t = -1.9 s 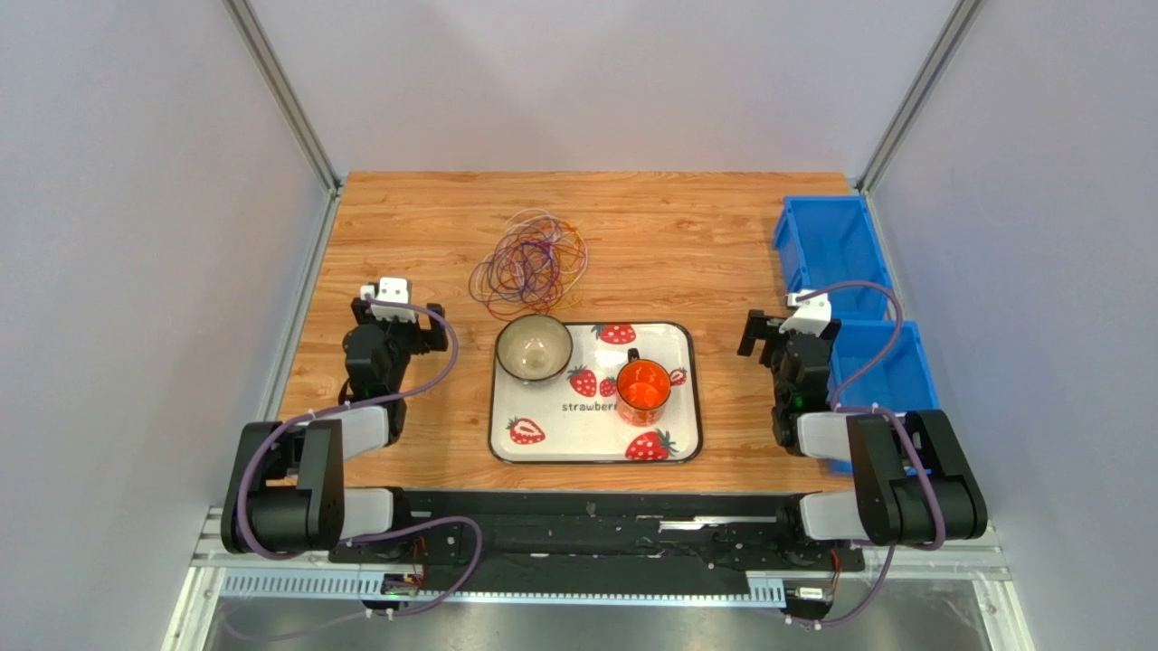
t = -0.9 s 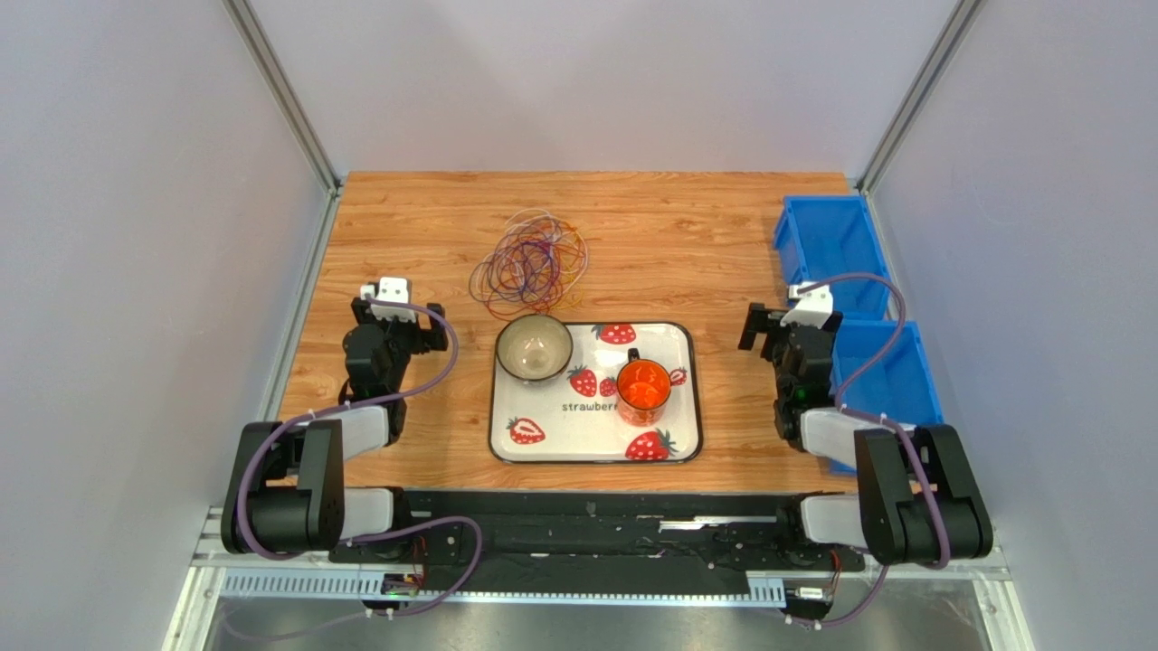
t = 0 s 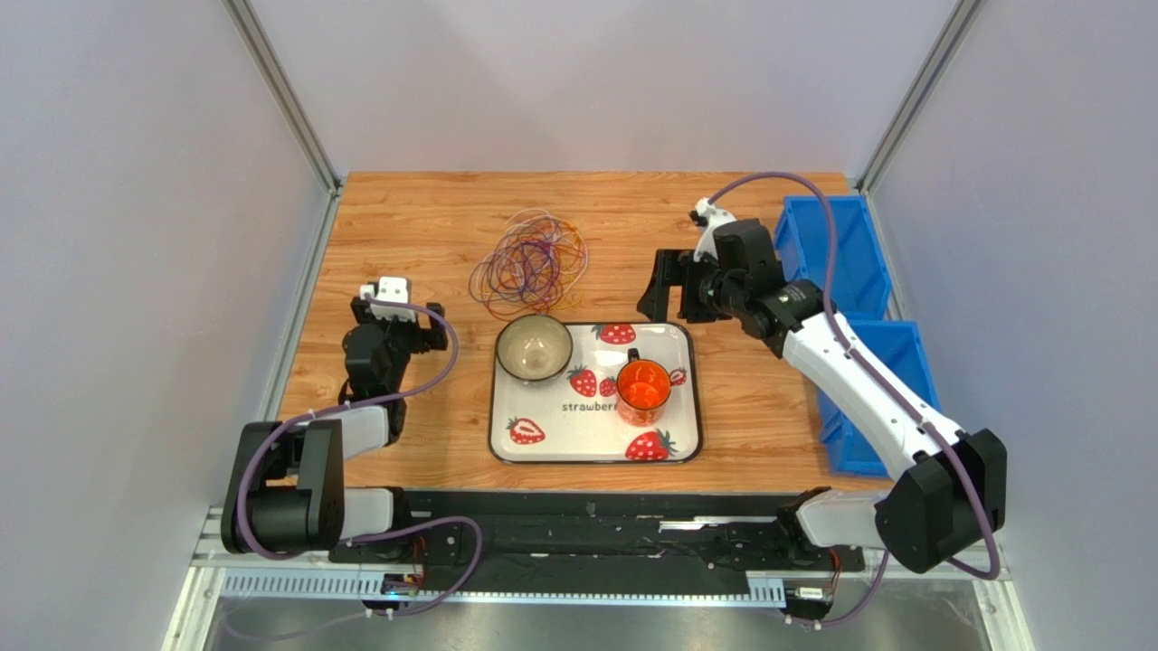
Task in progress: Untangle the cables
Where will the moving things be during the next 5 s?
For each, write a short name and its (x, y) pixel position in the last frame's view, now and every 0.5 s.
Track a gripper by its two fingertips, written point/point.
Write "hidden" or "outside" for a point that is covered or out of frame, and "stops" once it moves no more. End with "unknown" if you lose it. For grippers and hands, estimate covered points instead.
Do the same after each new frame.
red cable: (530, 266) (530, 266) (530, 266) (530, 266) (530, 266) (530, 266) (530, 266) (530, 242) (538, 240) stops
robot's left gripper: (393, 304)/(440, 307) (335, 267)/(370, 235) (437, 242)/(472, 230) (524, 239)/(553, 241) (543, 256)/(565, 259) (553, 257)/(564, 259) (563, 258)/(563, 258) (556, 144)/(556, 144) (544, 131)/(544, 131) (573, 174)/(573, 174) (559, 173)/(559, 173)
robot's right gripper: (642, 305)/(685, 304) (637, 318)/(678, 317) (648, 334)/(690, 335) (658, 358)/(700, 363) (660, 348)/(703, 353) (660, 346)/(703, 350) (664, 347)/(707, 351) (664, 332)/(707, 336) (661, 332)/(702, 331) (621, 302)/(658, 291) (581, 247)/(615, 233)

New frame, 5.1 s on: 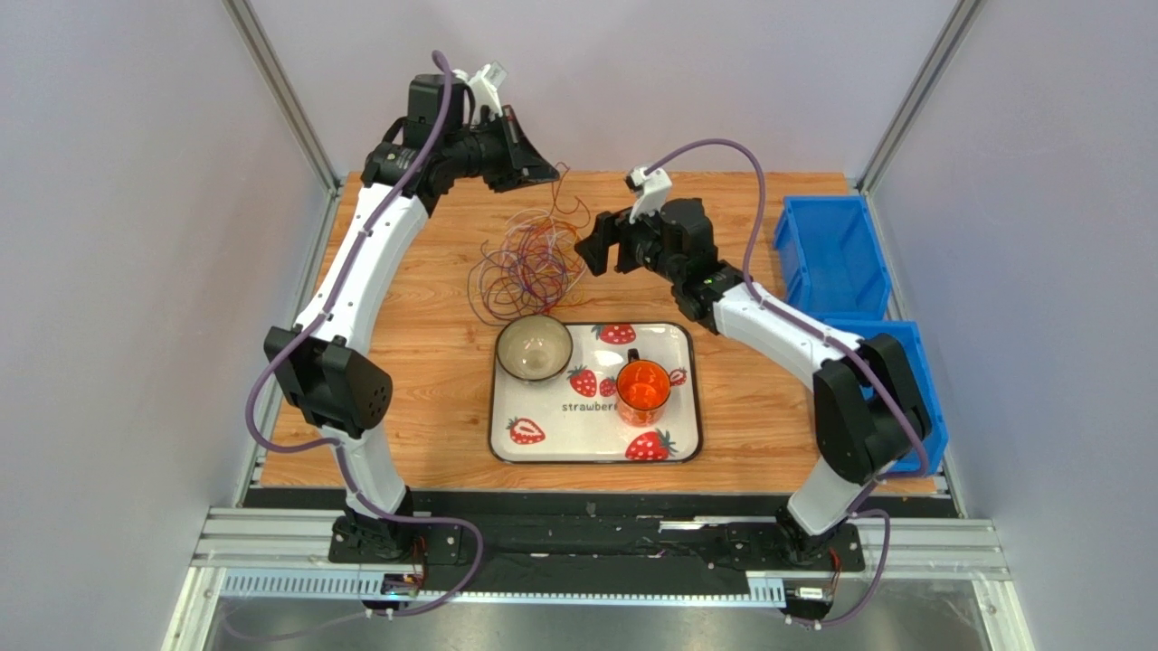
red cable: (545, 244) (545, 244) (543, 241) (541, 239) (561, 212) (603, 179) (602, 175) (720, 198) (804, 224) (830, 231) (836, 243)
robot's left gripper: (558, 174)/(558, 174) (555, 178)/(555, 178) (551, 174)/(551, 174) (549, 173)/(549, 173) (506, 184)/(506, 184) (503, 218)/(517, 211) (477, 289)/(493, 284) (444, 341)/(461, 339) (439, 357)/(455, 356) stops
robot's right gripper: (577, 246)/(611, 233) (564, 228)/(594, 217) (568, 220)/(582, 215) (574, 216)/(574, 216) (589, 136)/(589, 136) (617, 61)/(617, 61) (664, 77)/(664, 77) (801, 77)/(801, 77) (927, 92)/(927, 92) (956, 99)/(956, 99) (949, 126)/(949, 126)

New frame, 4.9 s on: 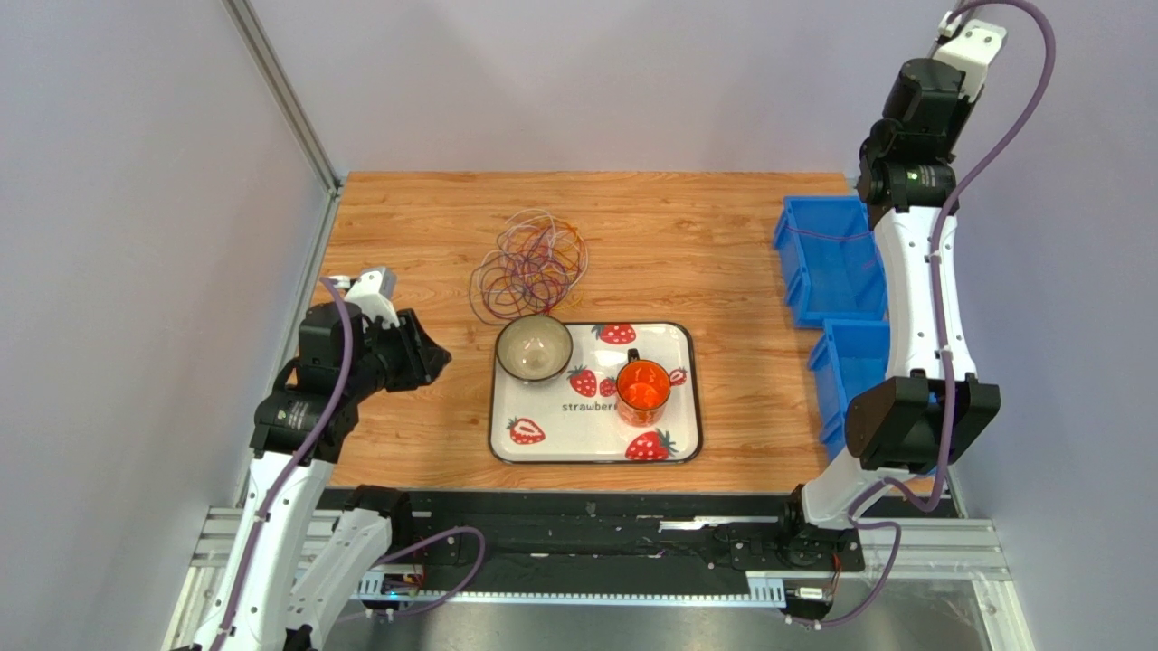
red cable: (836, 242) (836, 251) (832, 251) (830, 261) (832, 268) stops
robot's left gripper: (432, 356)/(448, 354) (431, 356)/(447, 354) (429, 356)/(446, 353) (428, 355)/(444, 353) (426, 355)/(443, 353) (428, 356)/(444, 353) (426, 356)/(441, 352) (444, 335)/(456, 332) (471, 275)/(482, 274) (505, 251)/(517, 251) (521, 251)/(536, 252)
robot's right gripper: (954, 121)/(954, 121) (908, 159)/(908, 159) (879, 177)/(879, 177) (857, 187)/(883, 201) (849, 188)/(876, 204) (820, 174)/(847, 191) (736, 239)/(761, 248) (695, 325)/(717, 330) (676, 352)/(697, 354) (675, 360)/(697, 362) (675, 367)/(696, 369)

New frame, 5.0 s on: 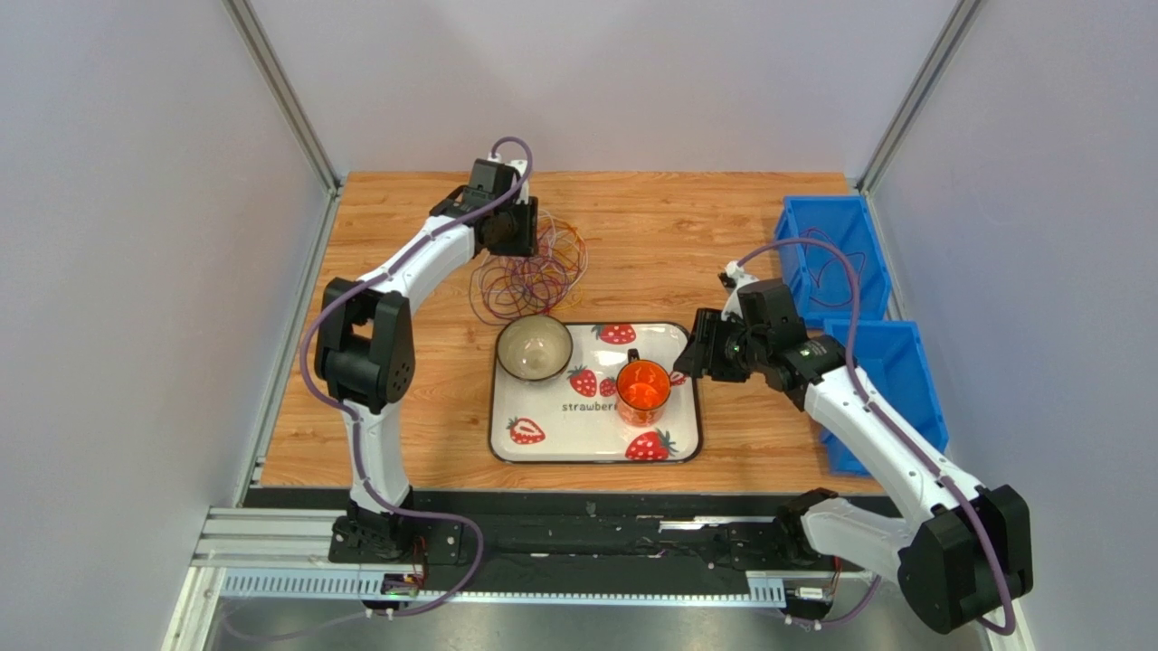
dark blue cable: (518, 275) (518, 275) (521, 252) (540, 141) (536, 291) (556, 310) (601, 309) (605, 325) (611, 358) (603, 374) (624, 331)
robot's left gripper: (521, 250)/(537, 251) (530, 238)/(544, 240) (539, 222)/(539, 222) (510, 92)/(510, 92) (542, 238)/(542, 238) (569, 259)/(569, 259) (599, 261)/(599, 261) (595, 275)/(595, 275) (603, 312)/(603, 312) (606, 319)/(606, 319) (598, 307)/(611, 324)
robot's right gripper: (674, 368)/(696, 370) (674, 369)/(695, 371) (673, 369)/(695, 370) (681, 353)/(703, 355) (679, 353)/(701, 355) (651, 307)/(671, 311) (637, 265)/(657, 252) (644, 269)/(658, 245) (633, 282)/(642, 263) (617, 315)/(622, 300) (620, 302)/(620, 302)

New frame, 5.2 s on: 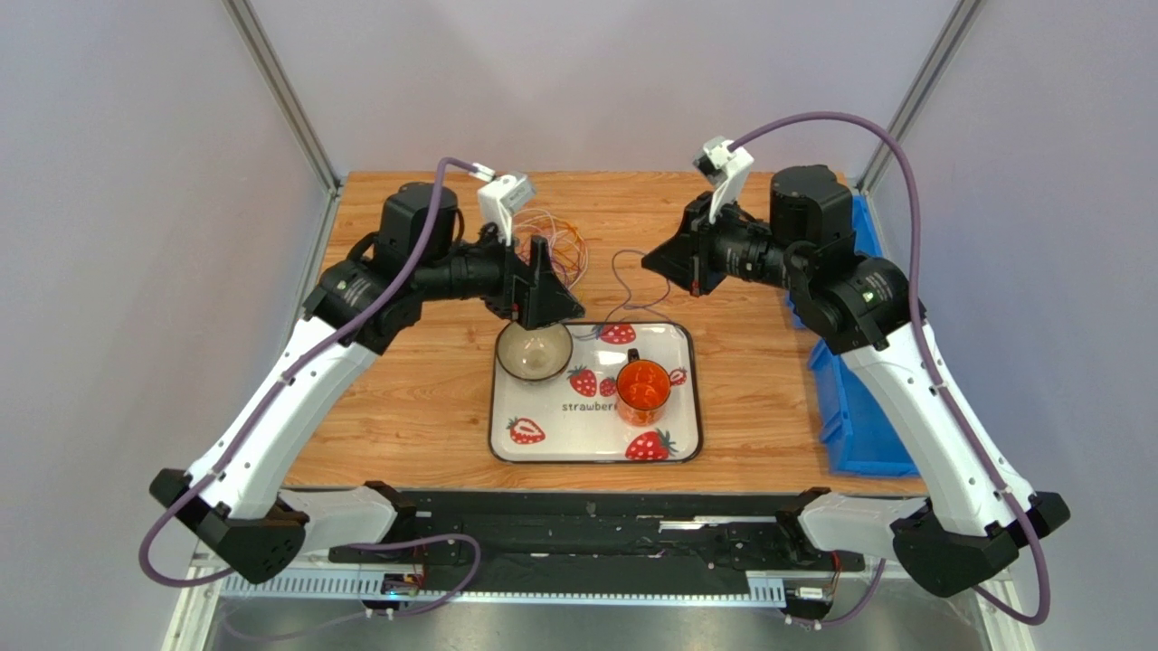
dark blue cable: (635, 309) (669, 268) (758, 236) (840, 318) (873, 377) (864, 390) stops
robot's left gripper: (553, 292)/(584, 310) (432, 315)/(482, 326) (409, 348)/(459, 351) (416, 354)/(462, 358) (426, 358)/(470, 364) (430, 360)/(473, 366) (435, 360)/(477, 366) (431, 360)/(481, 366) (442, 328)/(491, 331) (464, 281)/(504, 279) (514, 245)/(546, 241)
robot's right gripper: (644, 261)/(644, 261) (695, 207)/(695, 207) (796, 183)/(796, 183) (926, 249)/(926, 249) (935, 323)/(935, 323) (916, 348)/(916, 348) (913, 336)/(915, 338) (870, 295)/(913, 328) (717, 277)/(758, 290) (657, 317)/(697, 321) (658, 348)/(698, 349)

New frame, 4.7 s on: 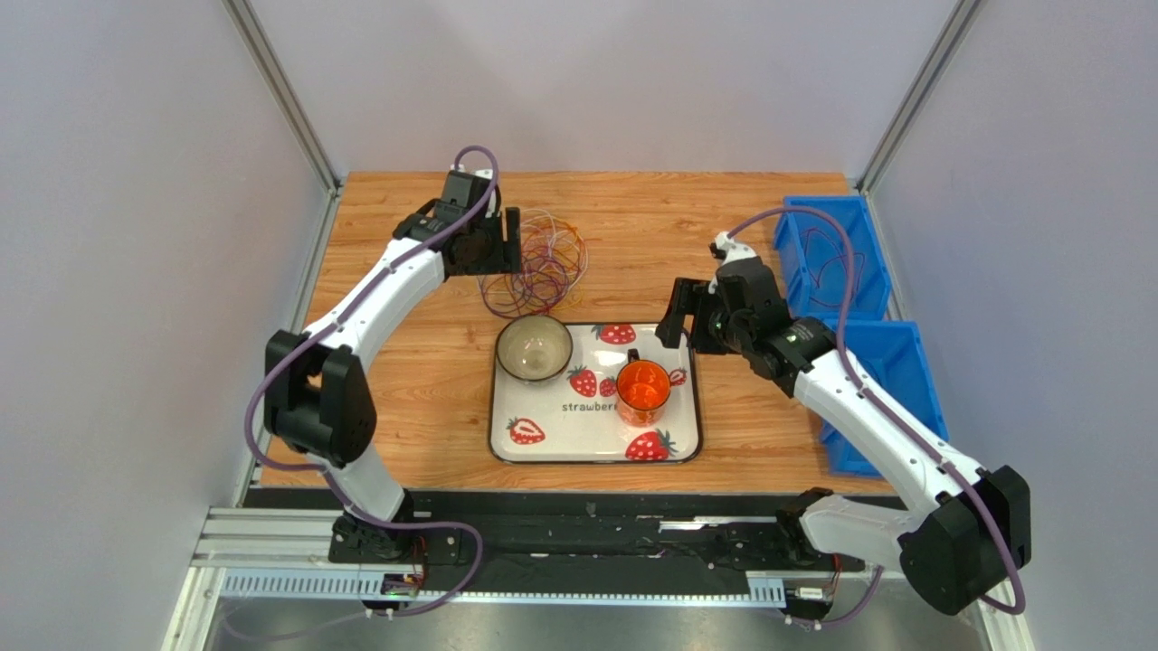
red cable: (530, 280) (530, 280) (530, 280) (530, 280) (530, 280) (530, 278) (551, 222) (567, 188) (582, 193) (589, 195) (576, 190)
robot's left gripper: (480, 268)/(518, 266) (521, 246)/(552, 239) (544, 262)/(567, 244) (557, 268)/(573, 248) (562, 262)/(573, 247) (568, 257)/(568, 257) (575, 164)/(575, 164) (577, 84)/(577, 84) (588, 121)/(588, 121) (596, 126)/(596, 126) (577, 120)/(577, 120)
robot's right gripper: (657, 332)/(698, 335) (660, 346)/(700, 348) (668, 355)/(709, 356) (674, 360)/(715, 361) (678, 362)/(720, 361) (678, 363)/(720, 361) (678, 357)/(720, 356) (684, 339)/(726, 339) (660, 306)/(699, 297) (606, 267)/(639, 255) (575, 257)/(602, 246)

